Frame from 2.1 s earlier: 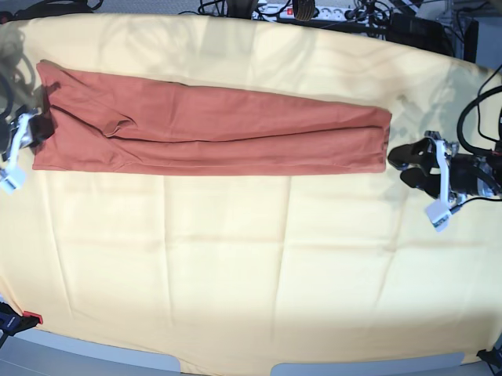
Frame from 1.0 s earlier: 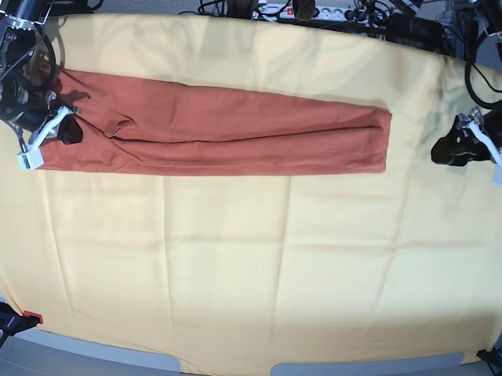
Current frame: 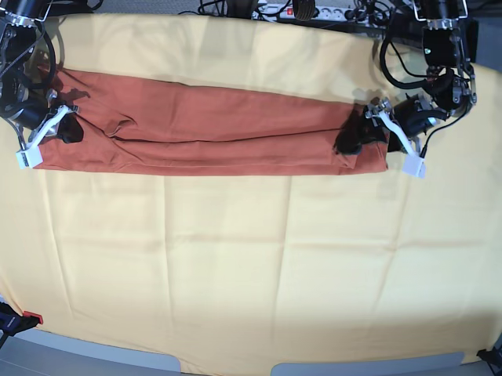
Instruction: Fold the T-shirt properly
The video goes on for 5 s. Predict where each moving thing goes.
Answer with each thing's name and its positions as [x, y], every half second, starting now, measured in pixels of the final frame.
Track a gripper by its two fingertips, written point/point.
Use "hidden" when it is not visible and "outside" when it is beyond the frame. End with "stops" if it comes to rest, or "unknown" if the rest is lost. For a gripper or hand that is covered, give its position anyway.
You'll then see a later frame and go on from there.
red T-shirt: [199, 129] [208, 133] [233, 139] [219, 138] [201, 135] [197, 135] [197, 135] [197, 135] [197, 135] [179, 135] [157, 135]
robot's left gripper: [355, 148]/[340, 144] [370, 166]/[368, 166] [405, 178]/[403, 178] [350, 173]/[349, 171] [263, 159]/[259, 155] [263, 172]/[255, 165] [361, 187]/[360, 187] [390, 189]/[390, 189] stops
robot's right gripper: [87, 132]/[86, 132] [87, 134]/[87, 134] [98, 138]/[94, 139] [98, 138]/[94, 139] [99, 136]/[95, 137] [99, 134]/[95, 135] [99, 131]/[78, 139] [122, 107]/[104, 113] [135, 123]/[125, 125] [123, 134]/[118, 135] [93, 133]/[91, 134]

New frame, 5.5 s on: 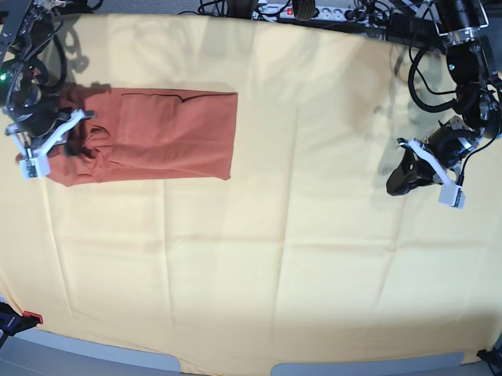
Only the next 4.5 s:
red T-shirt: [134, 136] [166, 136] [183, 138] [186, 139] [189, 136] [192, 132] stops
robot's left gripper: [391, 191]/[390, 190] [388, 178]/[388, 178] [387, 177]/[386, 177] [386, 175]/[386, 175] [386, 174]/[386, 174] [386, 174]/[385, 174] [386, 174]/[386, 174] [386, 175]/[386, 174] [386, 174]/[385, 174] [385, 168]/[384, 168]
robot's right gripper: [75, 158]/[72, 159] [168, 157]/[166, 159] [229, 133]/[226, 136] [241, 136]/[212, 161] [239, 116]/[214, 144] [229, 112]/[203, 145] [231, 118]/[204, 157] [213, 109]/[194, 136] [200, 125]/[195, 131] [217, 155]/[214, 157]

